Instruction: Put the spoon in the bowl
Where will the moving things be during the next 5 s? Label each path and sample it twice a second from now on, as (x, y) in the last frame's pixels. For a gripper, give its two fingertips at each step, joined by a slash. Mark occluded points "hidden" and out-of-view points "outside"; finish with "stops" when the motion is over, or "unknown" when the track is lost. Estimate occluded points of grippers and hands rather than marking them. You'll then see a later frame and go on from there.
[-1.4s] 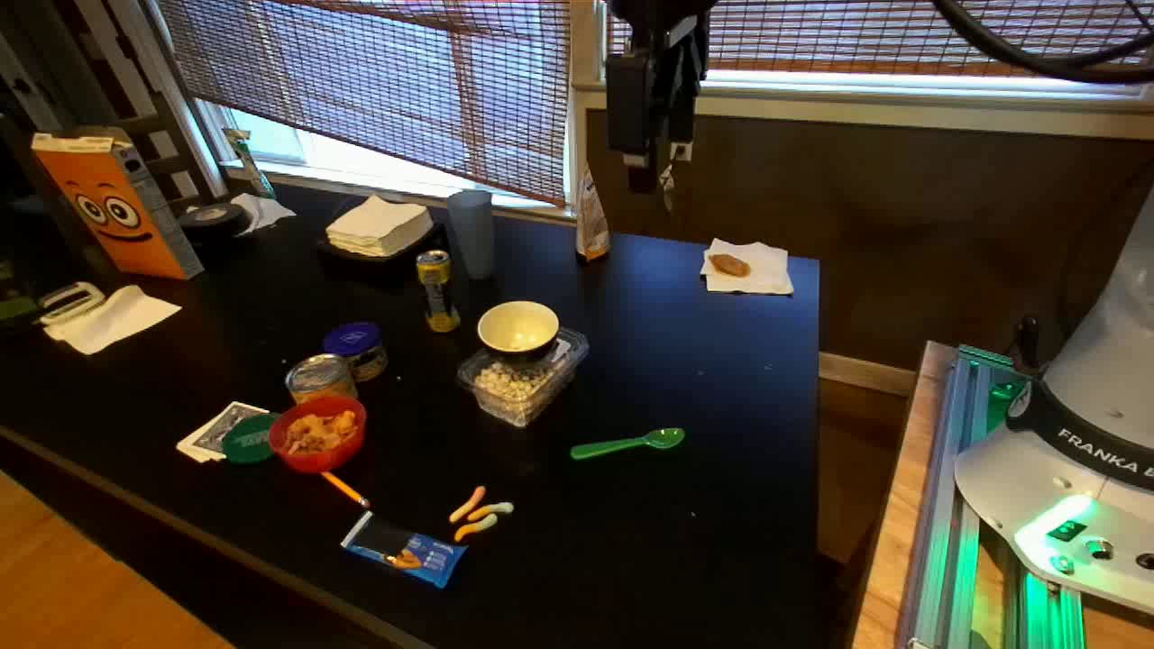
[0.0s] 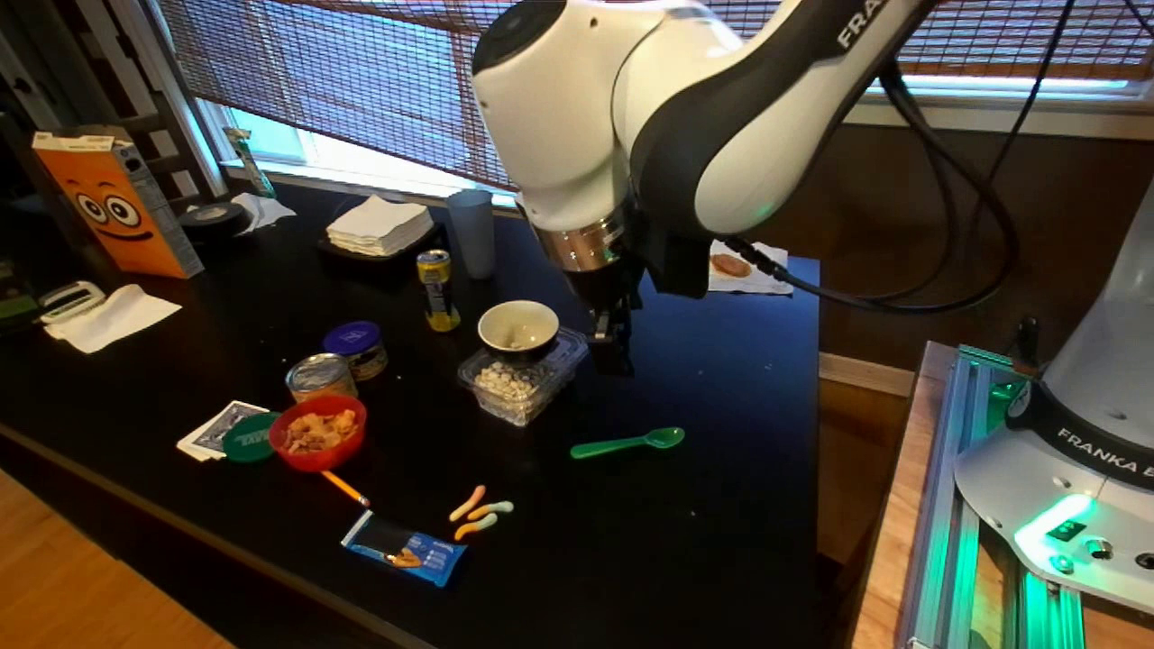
green plastic spoon: (631, 443) (631, 443) (631, 443) (631, 443) (631, 443) (631, 443) (596, 431) (530, 382) (505, 303) (500, 282) (496, 308)
gripper: (632, 308)/(623, 369) (626, 317)/(620, 378) (631, 384)/(633, 446) (617, 401)/(624, 449) (615, 422)/(620, 443) (625, 433)/(631, 451) (601, 431)/(603, 440) (529, 378)/(527, 388) (505, 297)/(501, 305) (502, 277)/(498, 284) (499, 307)/(494, 314)

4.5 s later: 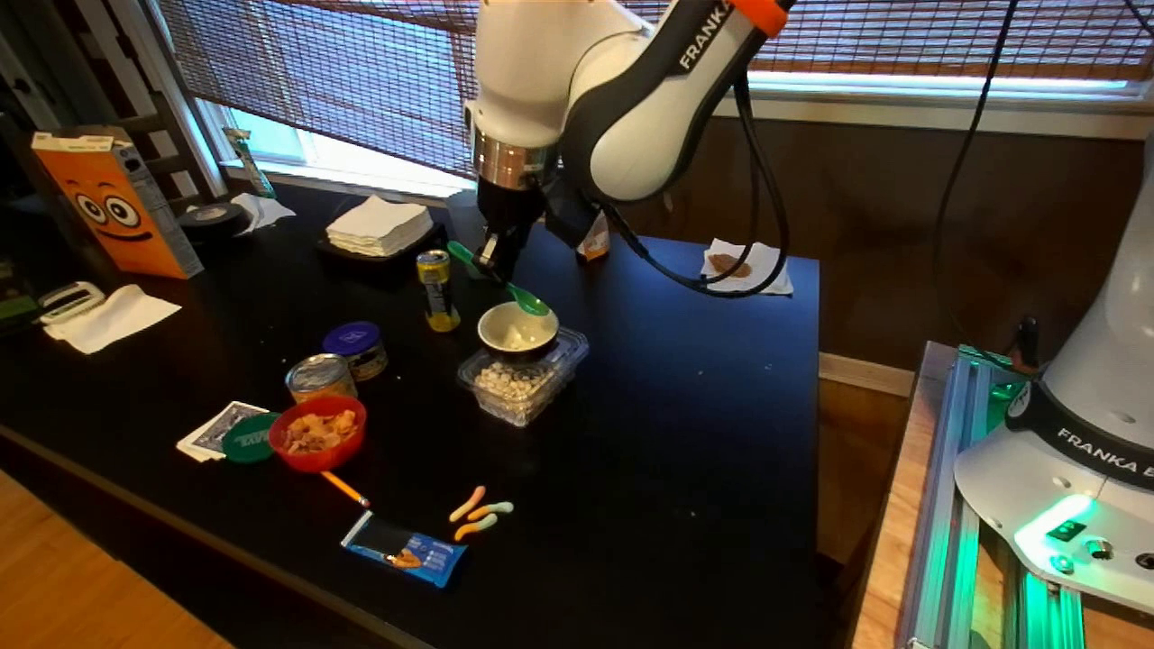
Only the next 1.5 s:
green plastic spoon: (499, 281) (496, 310) (490, 324) (494, 328)
gripper: (502, 279)/(498, 286) (500, 309)/(495, 315) (502, 317)/(492, 329) (500, 301)/(473, 339)

